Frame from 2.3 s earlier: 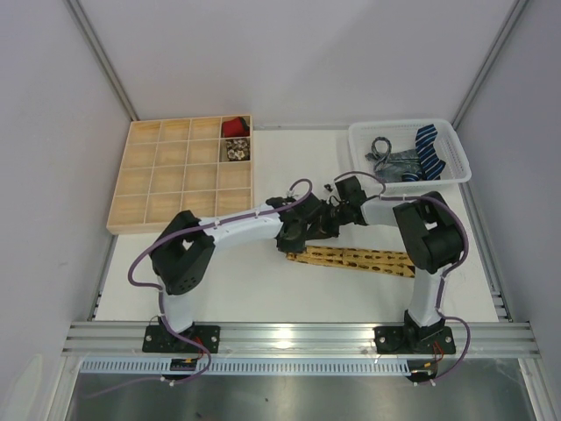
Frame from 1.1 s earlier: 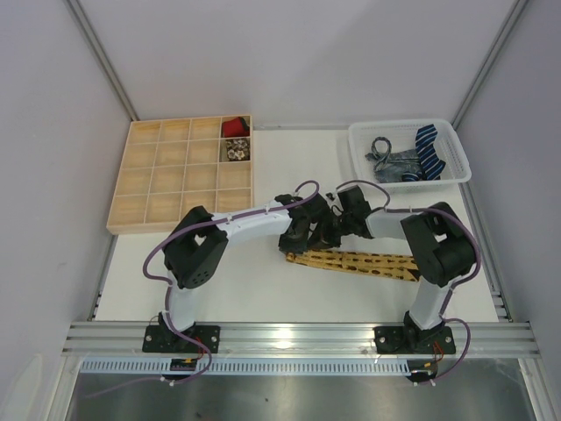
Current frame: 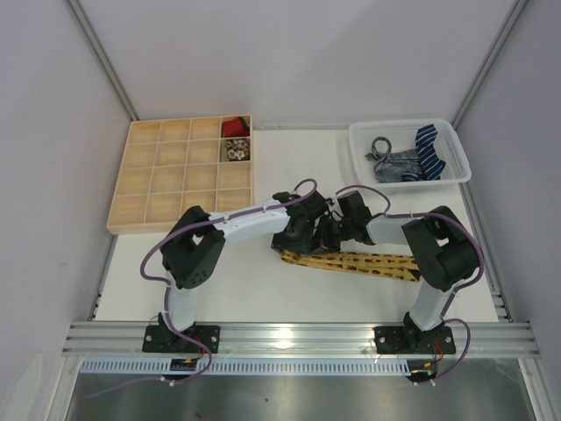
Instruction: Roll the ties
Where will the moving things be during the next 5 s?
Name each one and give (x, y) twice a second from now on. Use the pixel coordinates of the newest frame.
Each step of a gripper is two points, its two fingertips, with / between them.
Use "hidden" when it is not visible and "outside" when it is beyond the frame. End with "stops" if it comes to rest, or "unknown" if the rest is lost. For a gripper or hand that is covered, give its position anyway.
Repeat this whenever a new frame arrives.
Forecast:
robot's left gripper: (283, 253)/(300, 256) (290, 250)/(308, 253) (299, 250)/(317, 252) (305, 254)/(323, 257) (309, 255)/(327, 258) (310, 256)/(328, 259) (307, 250)/(326, 253) (304, 257)/(304, 257) (307, 270)/(308, 270) (292, 259)/(301, 260) (274, 245)/(294, 243)
robot's right gripper: (304, 253)/(304, 253) (304, 254)/(304, 254) (316, 252)/(316, 252) (330, 250)/(330, 250) (322, 253)/(322, 253) (317, 256)/(317, 256) (317, 254)/(317, 254) (315, 244)/(315, 244) (314, 242)/(314, 242) (310, 244)/(310, 244) (311, 247)/(311, 247)

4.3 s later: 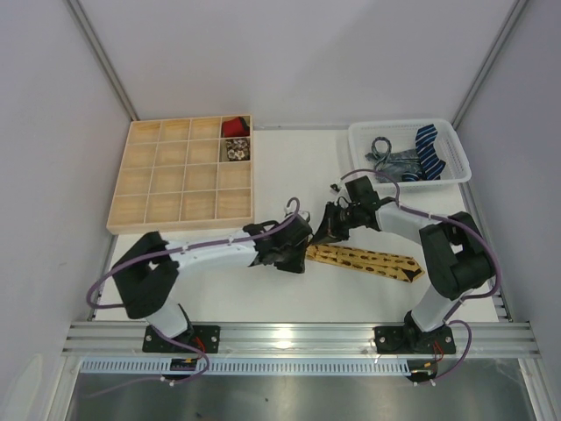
yellow patterned tie: (368, 261) (364, 261) (362, 260) (363, 260) (363, 260) (364, 260) (363, 261) (356, 264) (348, 268) stops
robot's left gripper: (297, 268)/(303, 269) (271, 247)/(289, 245) (279, 249)/(299, 246) (286, 248)/(306, 246) (292, 244)/(309, 241) (302, 244)/(314, 242) (308, 245)/(313, 244) (292, 262)/(297, 261) (287, 263)/(293, 262) (286, 259)/(292, 258) (289, 257)/(296, 256)
robot's right gripper: (312, 242)/(312, 242) (309, 246)/(309, 246) (313, 247)/(313, 247) (316, 247)/(316, 247) (317, 246)/(317, 246) (317, 246)/(317, 246) (318, 247)/(318, 247) (307, 255)/(307, 255) (310, 253)/(310, 253) (314, 259)/(314, 259) (302, 259)/(302, 259)

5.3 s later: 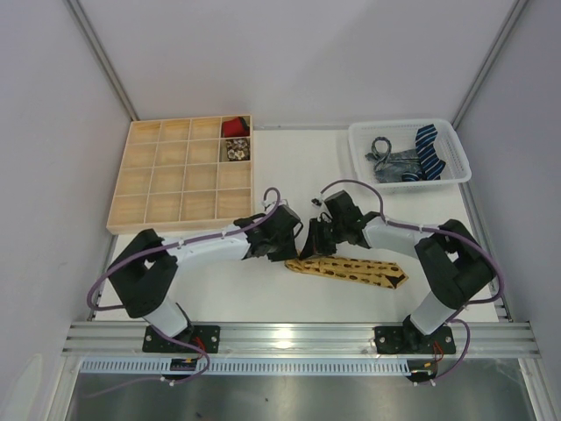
yellow patterned tie: (349, 269) (351, 270) (352, 271) (353, 271) (357, 271) (361, 270) (360, 270) (361, 270) (365, 271) (370, 271) (372, 270)
robot's left gripper: (290, 257)/(296, 256) (294, 259)/(301, 259) (295, 259)/(302, 259) (296, 258)/(303, 257) (308, 255)/(315, 255) (308, 254)/(315, 254) (308, 253)/(315, 253) (312, 255)/(319, 256) (319, 255)/(326, 256) (318, 257)/(334, 260) (319, 257)/(340, 261)
robot's right gripper: (300, 258)/(300, 258) (303, 261)/(303, 261) (305, 262)/(305, 262) (305, 261)/(305, 261) (309, 262)/(309, 262) (318, 256)/(318, 256) (315, 253)/(315, 253) (318, 256)/(318, 256) (329, 256)/(329, 256) (333, 258)/(333, 258) (338, 255)/(338, 255)

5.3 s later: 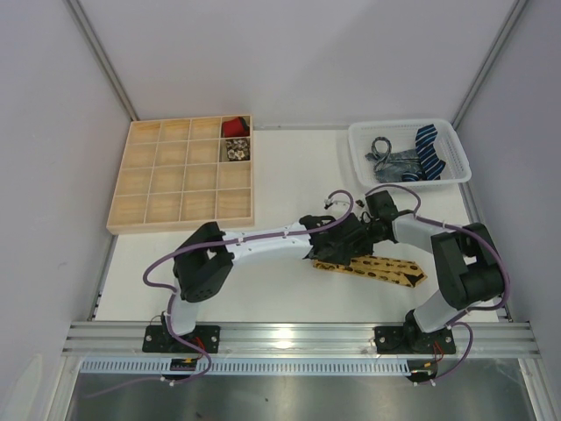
yellow patterned tie: (373, 269) (375, 269) (375, 270) (376, 271) (376, 271) (375, 269) (377, 270) (378, 270) (378, 270) (372, 268) (363, 265)
robot's left gripper: (322, 255)/(343, 259) (333, 257)/(352, 260) (337, 259)/(356, 263) (338, 261)/(357, 266) (319, 250)/(343, 255) (318, 257)/(329, 260) (338, 282)/(342, 283) (335, 279)/(341, 281) (333, 279)/(339, 282) (326, 277)/(332, 280) (304, 275)/(310, 277)
robot's right gripper: (339, 256)/(339, 256) (347, 247)/(347, 247) (346, 249)/(346, 249) (347, 257)/(347, 257) (347, 251)/(347, 251) (346, 250)/(346, 250) (342, 238)/(342, 238) (338, 243)/(338, 243) (328, 250)/(328, 250) (317, 249)/(317, 249) (303, 249)/(303, 249)

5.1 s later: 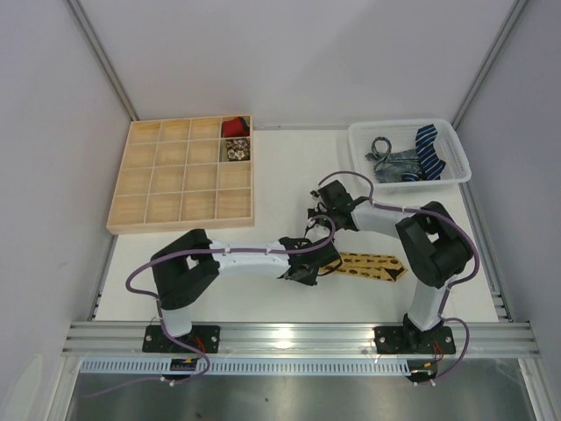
yellow patterned tie: (361, 265) (360, 264) (356, 264) (352, 263) stops
robot's left gripper: (302, 275)/(308, 277) (308, 269)/(323, 274) (276, 245)/(297, 246) (284, 255)/(304, 252) (289, 263)/(308, 257) (292, 257)/(312, 250) (281, 253)/(303, 245) (284, 256)/(306, 249) (292, 255)/(312, 248) (297, 256)/(314, 247) (306, 251)/(312, 249)
robot's right gripper: (301, 249)/(301, 249) (319, 240)/(319, 240) (323, 239)/(324, 240) (322, 258)/(323, 258) (325, 260)/(326, 260) (327, 261)/(328, 261) (318, 248)/(322, 248) stops

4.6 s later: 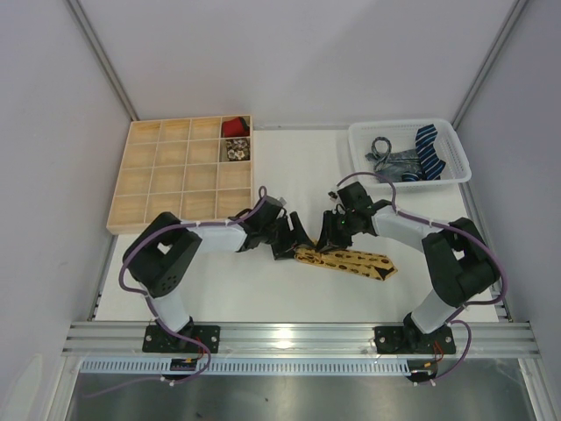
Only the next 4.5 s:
robot's left gripper: (298, 256)/(314, 248) (306, 250)/(313, 248) (305, 248)/(312, 249) (314, 256)/(321, 259) (301, 255)/(308, 257) (304, 255)/(313, 258) (304, 257)/(324, 263) (312, 254)/(333, 260) (318, 252)/(339, 257) (326, 251)/(347, 256)
robot's right gripper: (316, 250)/(320, 251) (317, 250)/(321, 251) (325, 247)/(327, 248) (327, 260)/(327, 260) (309, 257)/(309, 257) (312, 255)/(312, 255) (317, 253)/(317, 253) (323, 251)/(323, 251) (332, 246)/(332, 246) (349, 237)/(349, 237)

